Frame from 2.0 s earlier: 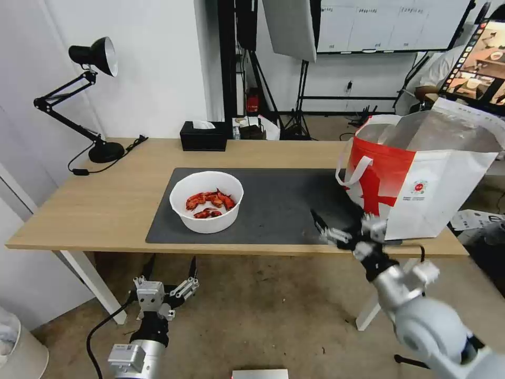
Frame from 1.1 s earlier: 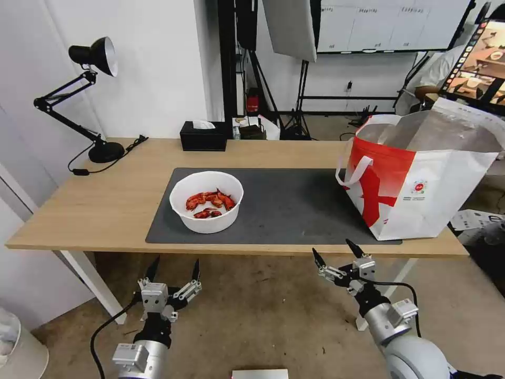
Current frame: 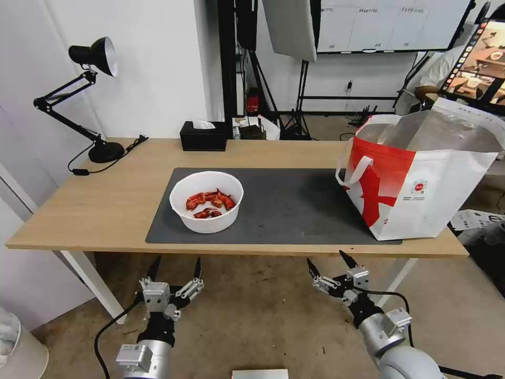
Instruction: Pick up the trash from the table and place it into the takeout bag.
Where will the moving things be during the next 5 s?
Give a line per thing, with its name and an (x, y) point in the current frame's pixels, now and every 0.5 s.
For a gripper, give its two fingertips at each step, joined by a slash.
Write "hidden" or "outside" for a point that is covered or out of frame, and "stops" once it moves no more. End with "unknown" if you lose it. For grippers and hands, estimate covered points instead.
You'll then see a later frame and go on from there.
white bowl with red crayfish shells: (207, 201) (207, 201) (207, 201) (207, 201) (207, 201) (209, 202) (214, 204) (211, 206) (243, 133) (324, 100) (388, 92)
robot's left gripper: (159, 259)/(200, 259) (103, 229)/(142, 216) (138, 212)/(165, 196) (147, 204)/(172, 189) (161, 202)/(187, 190) (170, 205)/(188, 198) (183, 202)/(187, 201) (181, 198)/(181, 198) (203, 126)/(203, 126) (296, 74)/(296, 74) (346, 76)/(346, 76)

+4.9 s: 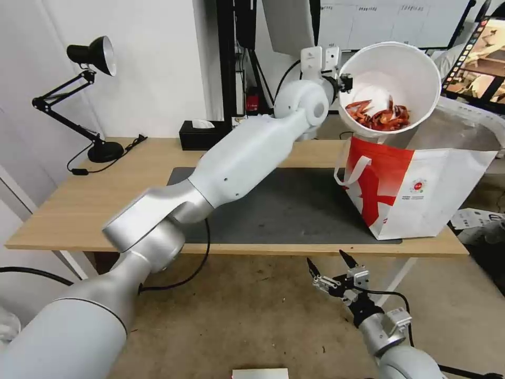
white bowl with red crayfish shells: (389, 90) (385, 104) (386, 105) (396, 86) (402, 101) (407, 124) (406, 147) (396, 169) (395, 174) stops
robot's left gripper: (345, 75)/(346, 75) (354, 77)/(354, 77) (356, 77)/(356, 77) (364, 57)/(364, 57) (370, 65)/(370, 65) (392, 90)/(393, 90) (401, 102)/(416, 112) (373, 95)/(410, 112) (281, 127)/(317, 139) (180, 162)/(217, 170) (135, 226)/(178, 227)

